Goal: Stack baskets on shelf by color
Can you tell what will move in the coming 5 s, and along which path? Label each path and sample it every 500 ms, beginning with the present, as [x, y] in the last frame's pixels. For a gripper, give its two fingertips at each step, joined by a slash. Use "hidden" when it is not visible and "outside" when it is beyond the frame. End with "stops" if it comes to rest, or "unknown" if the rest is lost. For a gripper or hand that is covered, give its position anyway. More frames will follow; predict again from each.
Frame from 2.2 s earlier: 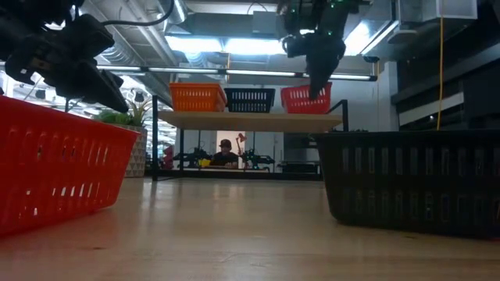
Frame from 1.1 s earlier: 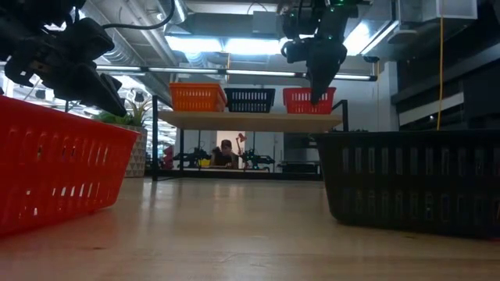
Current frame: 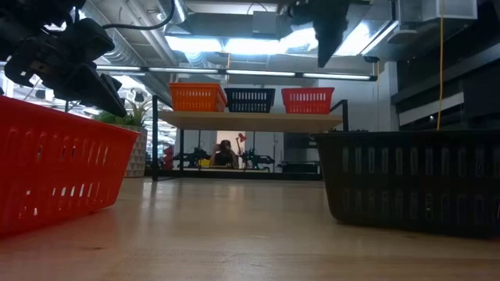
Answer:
robot's right gripper: [321, 66]/[322, 68] [336, 94]/[338, 93] [330, 108]/[333, 107] [351, 102]/[355, 102] [404, 56]/[408, 60] outside outside outside [411, 168]/[418, 169] [429, 128]/[432, 133] [487, 149]/[486, 152]

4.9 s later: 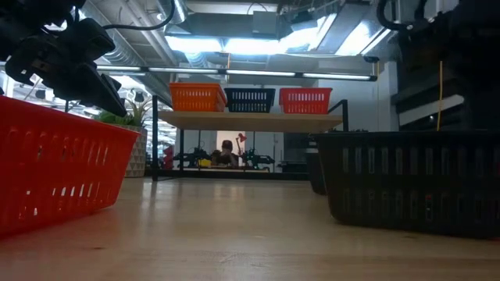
red plastic basket: hidden hidden [445, 151] [358, 35] [310, 4] [309, 34] [309, 65] [304, 72] [305, 74] [305, 77] [306, 82]
robot's right gripper: [486, 145]/[485, 148] [495, 184]/[494, 184] [488, 152]/[488, 152] [362, 25]/[362, 25] [310, 1]/[310, 1] [310, 33]/[310, 33] [317, 60]/[317, 60] [312, 71]/[312, 71] [315, 72]/[315, 72] [314, 77]/[314, 77] [319, 81]/[319, 81]

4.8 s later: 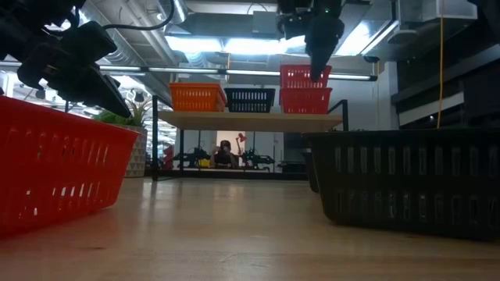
red plastic basket: [305, 81] [308, 83] [306, 89] [306, 95] [305, 98] stops
red plastic basket: [59, 164] [59, 164] [59, 164] [59, 164] [59, 164] [59, 164] [59, 164] [59, 164] [59, 164] [59, 164] [110, 165]
robot's left gripper: [129, 113]/[127, 113] [129, 113]/[127, 113] [129, 113]/[127, 113] [129, 113]/[127, 113] [129, 113]/[127, 113] [129, 113]/[127, 113] [129, 113]/[127, 113] [129, 113]/[127, 113] [127, 84]/[123, 82] [74, 58]/[66, 52] [48, 138]/[36, 133]
robot's right gripper: [315, 81]/[315, 81] [319, 81]/[318, 82] [313, 70]/[313, 71] [312, 38]/[312, 44] [329, 81]/[328, 84] [326, 90]/[326, 91] [336, 90]/[336, 90] [338, 76]/[339, 80] [421, 45]/[416, 53] [498, 52]/[494, 60] [464, 57]/[460, 64]

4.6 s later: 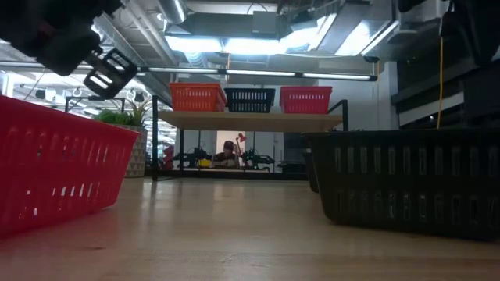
red plastic basket: [59, 164] [129, 166] [198, 168] [229, 169] [243, 170] [249, 171] [249, 171] [252, 171] [265, 156] [281, 94] [298, 31]
black plastic basket: [409, 183] [409, 183] [409, 183] [409, 183] [413, 183] [414, 183] [414, 183] [414, 183] [428, 183] stops
robot's left gripper: [39, 47]/[27, 39] [56, 179]/[45, 176] [219, 146]/[216, 147] [145, 121]/[143, 120] [192, 162]/[192, 162] [144, 156]/[144, 156] [103, 102]/[102, 102] [87, 111]/[82, 109] [83, 137]/[77, 136] [113, 117]/[109, 116] [113, 137]/[109, 136]
robot's right gripper: outside/[496, 59] [464, 57]/[461, 64] [463, 57]/[459, 64] [448, 60]/[444, 65] [446, 60]/[441, 65] [348, 4]/[346, 19] [257, 85]/[259, 96] [242, 143]/[245, 146] [255, 176]/[255, 176] [235, 30]/[235, 30] outside

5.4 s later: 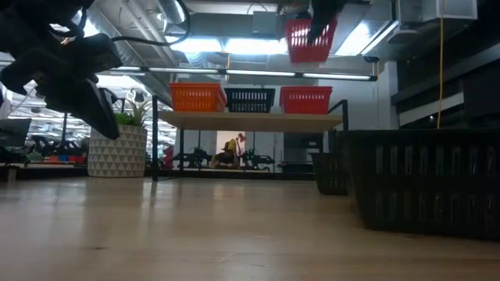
red plastic basket: [310, 41] [307, 73] [304, 77] [305, 82] [306, 87] [307, 91] [308, 94] stops
black plastic basket: [350, 173] [350, 173] [350, 173] [350, 173] [350, 173] [350, 173] [350, 173] [350, 173] [350, 173] [294, 173] [275, 172]
robot's right gripper: [310, 41]/[310, 41] [309, 75]/[309, 75] [305, 81]/[305, 81] [307, 82]/[307, 83] [309, 82]/[309, 83] [311, 83]/[310, 84] [309, 64]/[310, 66] [319, 42]/[320, 47] [406, 87]/[404, 88] [339, 163]/[341, 164] [498, 112]/[498, 114]

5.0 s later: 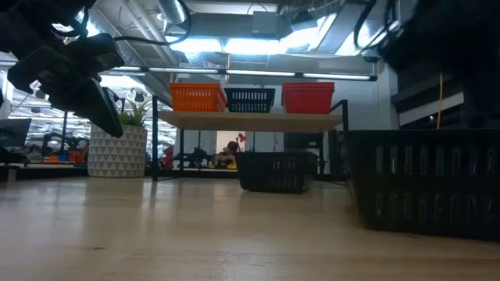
black plastic basket: [428, 183] [428, 183] [414, 181] [349, 177] [302, 177] stops
black plastic basket: [275, 172] [275, 172] [275, 172] [271, 172] [254, 172] [254, 172] [253, 172] [251, 172] [248, 172] [249, 35] [255, 50]
orange plastic basket: hidden hidden hidden [427, 159] [340, 173] stops
robot's left gripper: [121, 133]/[118, 132] [123, 132]/[120, 131] [123, 132]/[120, 131] [123, 132]/[120, 131] [123, 131]/[120, 131] [154, 103]/[149, 99] [207, 90]/[201, 87] [240, 151]/[234, 154] [221, 174]/[221, 174] [233, 28]/[233, 28] [251, 53]/[251, 53]
robot's right gripper: [498, 112]/[498, 114] outside outside [355, 189]/[358, 187] [296, 141]/[299, 142] [356, 87]/[359, 90] [373, 76]/[376, 80] [403, 63]/[405, 68] [415, 50]/[415, 56] [412, 50]/[412, 56] [409, 53]/[409, 58]

